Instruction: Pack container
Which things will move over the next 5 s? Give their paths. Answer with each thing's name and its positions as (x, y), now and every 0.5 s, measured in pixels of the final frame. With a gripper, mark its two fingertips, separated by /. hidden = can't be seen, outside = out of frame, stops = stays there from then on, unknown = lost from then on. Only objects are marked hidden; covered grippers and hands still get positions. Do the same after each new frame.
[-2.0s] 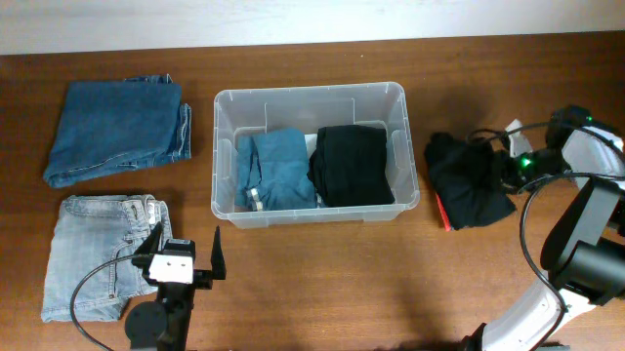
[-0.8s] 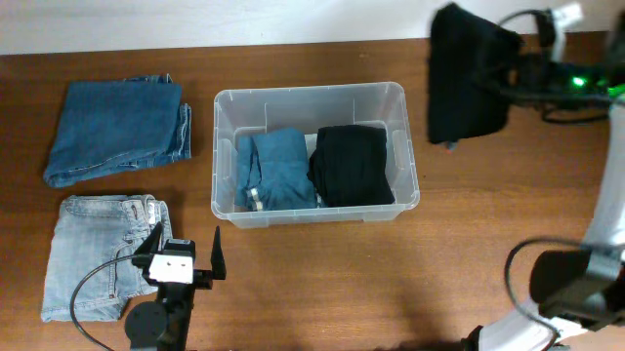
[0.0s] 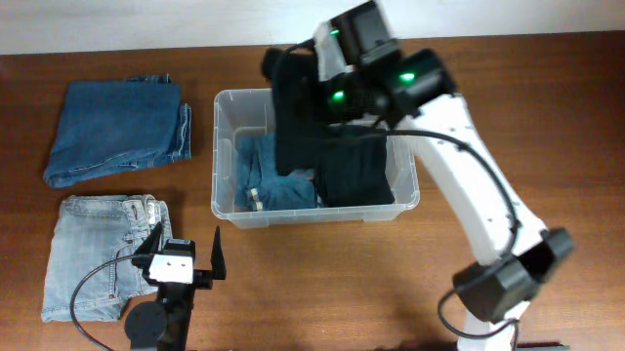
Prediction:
black garment with red trim: (301, 113) (291, 144) (334, 154) (341, 154) (348, 155) stops
robot's right gripper: (293, 108)/(294, 108) (283, 135)/(284, 135) (333, 142)/(336, 142) (357, 138)/(366, 138) (366, 136)/(379, 136) (340, 133)/(346, 132) (342, 137)/(345, 137) (358, 159)/(362, 158) (365, 184)/(365, 184) (343, 127)/(343, 127) (346, 148)/(346, 148)

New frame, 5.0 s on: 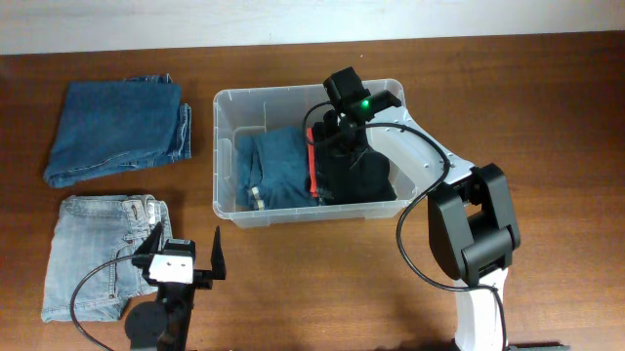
light blue folded jeans: (104, 256) (104, 256) (104, 256) (104, 256) (104, 256) (106, 256) (108, 256) (110, 256) (111, 255) (111, 255) (116, 251)
robot's left gripper: (162, 224)/(216, 228) (162, 224)/(216, 228) (162, 224)/(216, 228) (162, 224)/(216, 228) (163, 223)/(217, 228) (156, 213)/(215, 222) (141, 203)/(201, 207) (110, 226)/(154, 197) (68, 273)/(104, 230) (89, 274)/(122, 235) (104, 279)/(135, 241)
robot's right gripper: (346, 148)/(346, 148) (363, 114)/(398, 114) (519, 146)/(565, 181) (550, 165)/(591, 205) stops

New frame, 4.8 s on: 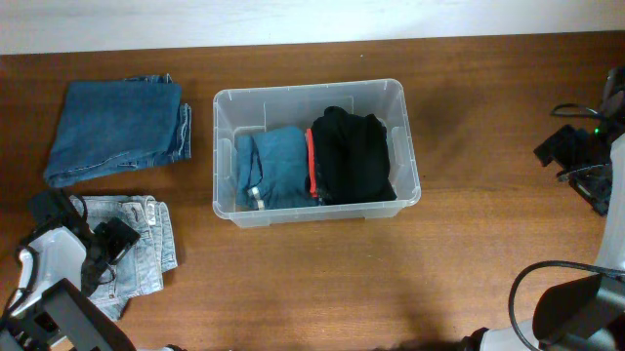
light blue folded jeans: (111, 255) (123, 245) (132, 237) (140, 230) (146, 226) stops
robot's left gripper: (100, 280)/(132, 242) (111, 272)/(143, 236) (136, 252)/(167, 218) (136, 240)/(172, 211) (65, 220)/(115, 199) (59, 224)/(105, 208) (78, 231)/(116, 214) (83, 243)/(118, 226) (92, 233)/(122, 218) (99, 224)/(123, 209) (101, 221)/(125, 207)

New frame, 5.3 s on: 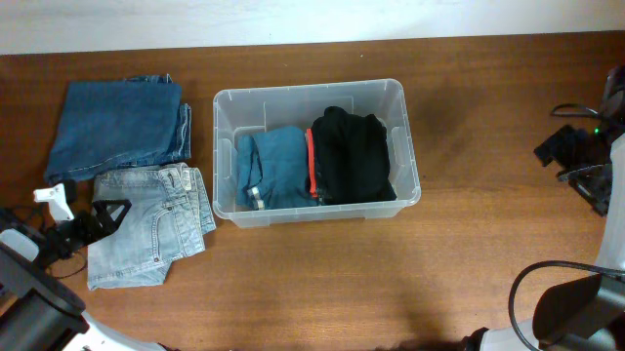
light blue folded jeans: (146, 225) (161, 222) (161, 220) (93, 181) (124, 154) (234, 117) (339, 104) (329, 112) (351, 129) (339, 145) (318, 151)
robot's left gripper: (109, 215)/(132, 203) (126, 213)/(134, 209) (127, 210)/(128, 209) (72, 171)/(74, 170) (83, 146)/(86, 147) (208, 114)/(211, 116) (316, 89)/(319, 90) (316, 100)/(319, 99) (347, 101)/(349, 100) (319, 126)/(321, 124) (264, 137)/(274, 128)

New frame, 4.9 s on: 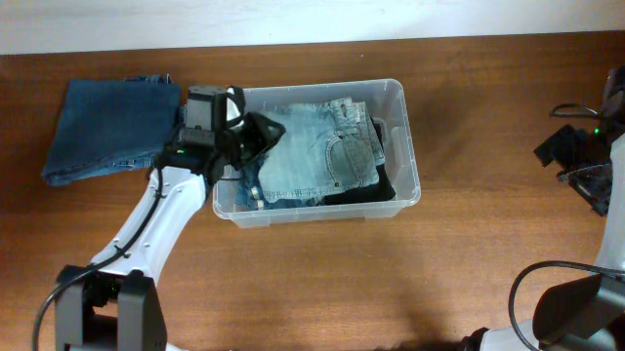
robot's left gripper: (272, 135)/(282, 127) (248, 135)/(259, 127) (278, 136)/(284, 134) (285, 185)/(286, 185) (286, 140)/(288, 140) (323, 165)/(325, 165) (339, 122)/(341, 122) (333, 125)/(335, 125) (337, 129)/(339, 130) (355, 161)/(357, 162) (351, 159)/(356, 161)

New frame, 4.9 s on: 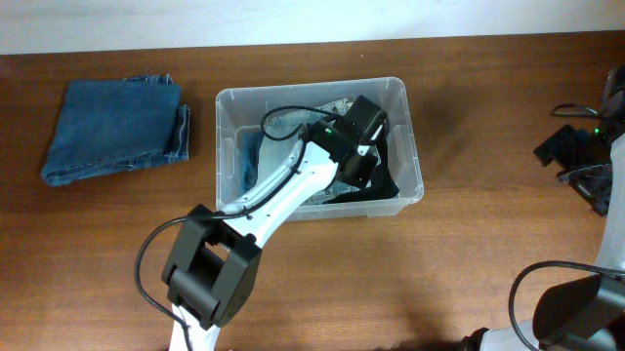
dark blue folded jeans: (117, 129) (117, 129) (117, 129) (117, 129) (117, 129) (117, 129) (117, 129) (117, 129) (120, 132) (123, 135) (128, 137)
robot's left gripper: (353, 168)/(356, 169) (336, 99)/(336, 99) (343, 120)/(343, 121) (346, 126)/(347, 126) (359, 156)/(359, 157) (353, 141)/(360, 144) (223, 94)/(262, 98) (73, 118)/(121, 100) (108, 122)/(108, 122) (122, 147)/(122, 147) (146, 146)/(146, 146)

